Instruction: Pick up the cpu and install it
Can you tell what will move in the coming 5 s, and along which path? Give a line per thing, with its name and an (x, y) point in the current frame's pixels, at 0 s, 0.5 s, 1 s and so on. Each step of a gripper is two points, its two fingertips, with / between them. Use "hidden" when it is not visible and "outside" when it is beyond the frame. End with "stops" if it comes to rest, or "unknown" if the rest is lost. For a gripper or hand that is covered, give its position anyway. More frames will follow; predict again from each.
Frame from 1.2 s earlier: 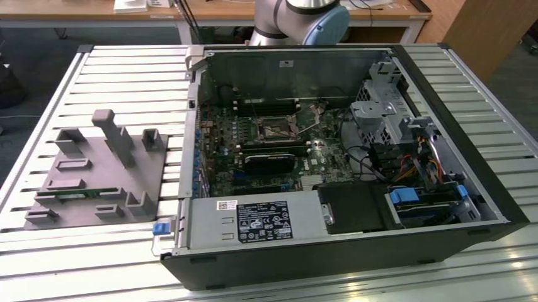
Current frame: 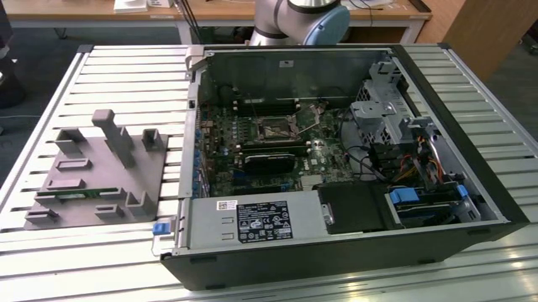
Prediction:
silver cpu chip: hidden hidden hidden (2, 71) (3, 71) (5, 71) (7, 71) (9, 71) stops
gripper: (19, 115)/outside (24, 115)/outside (30, 114)/outside (34, 114)/outside (36, 113)/(2, 116) (38, 113)/(4, 116) (40, 113)/(6, 116) (41, 113)/(7, 116) stops

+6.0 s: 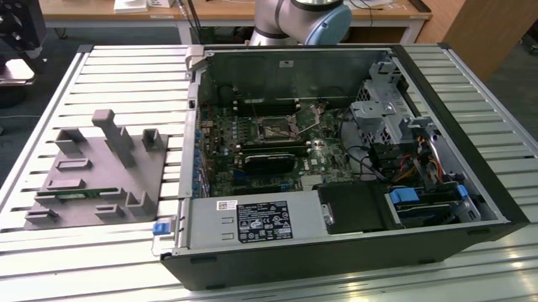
silver cpu chip: (16, 71) (18, 71) (20, 71) (23, 71) (32, 71) (44, 70) (59, 70) (73, 69) (88, 69) (101, 69) (110, 69)
gripper: (48, 112)/(14, 115) (49, 112)/(15, 115) (51, 112)/(17, 115) (53, 112)/(19, 114) (60, 111)/(26, 114) (76, 109)/(43, 112) (90, 107)/(57, 110) (102, 106)/(70, 109) (113, 105)/(80, 108) (125, 104)/(93, 107) (134, 103)/(102, 106)

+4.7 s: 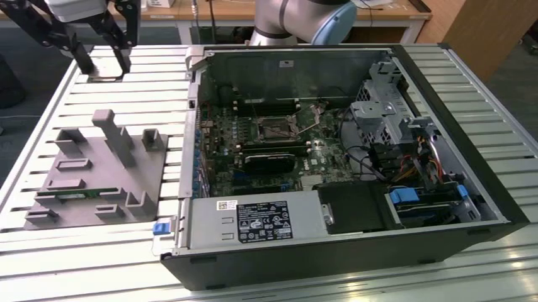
silver cpu chip: (105, 69) (114, 69) (122, 69) (127, 69) (131, 68) (136, 68) (141, 68) (147, 68) (153, 68) (161, 67) (169, 67)
gripper: (129, 104)/(97, 106) (137, 103)/(106, 106) (144, 102)/(112, 105) (149, 102)/(117, 105) (153, 102)/(122, 104) (157, 101)/(125, 104) (160, 101)/(129, 104) (167, 101)/(135, 103) (172, 100)/(141, 102) (179, 99)/(148, 102) (187, 98)/(157, 100)

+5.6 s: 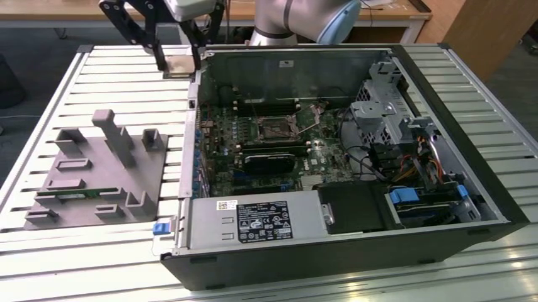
silver cpu chip: (179, 66) (189, 65) (199, 63) (209, 62) (219, 61) (230, 61) (240, 60) (247, 60) (254, 59) (261, 59) (266, 58)
gripper: (197, 94)/(167, 97) (206, 92)/(177, 94) (214, 90)/(186, 92) (224, 88)/(195, 90) (233, 86)/(206, 88) (244, 84)/(217, 87) (254, 83)/(228, 85) (262, 82)/(236, 84) (268, 80)/(242, 83) (273, 80)/(247, 82) (276, 80)/(250, 82)

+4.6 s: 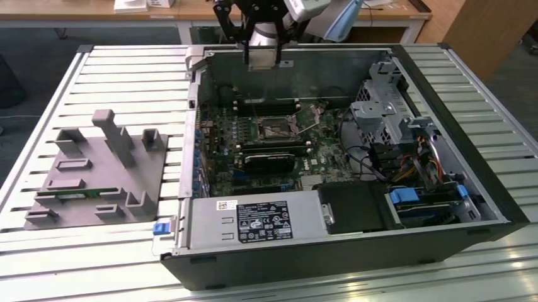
silver cpu chip: (262, 59) (267, 58) (271, 56) (276, 55) (280, 54) (283, 54) (288, 54) stops
gripper: (273, 80)/(248, 82) (276, 79)/(251, 81) (282, 76)/(257, 78) (287, 73)/(263, 75) (288, 71)/(264, 73) (292, 70)/(268, 72) (297, 69)/(273, 71) stops

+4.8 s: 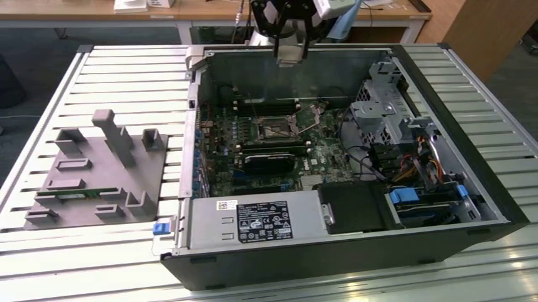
gripper: (300, 71)/(276, 71) (301, 72)/(277, 70) (302, 73)/(278, 70) (302, 73)/(279, 70) (303, 75)/(280, 70) (304, 76)/(281, 70) (304, 77)/(282, 70) (305, 78)/(284, 70) (305, 80)/(285, 70) stops

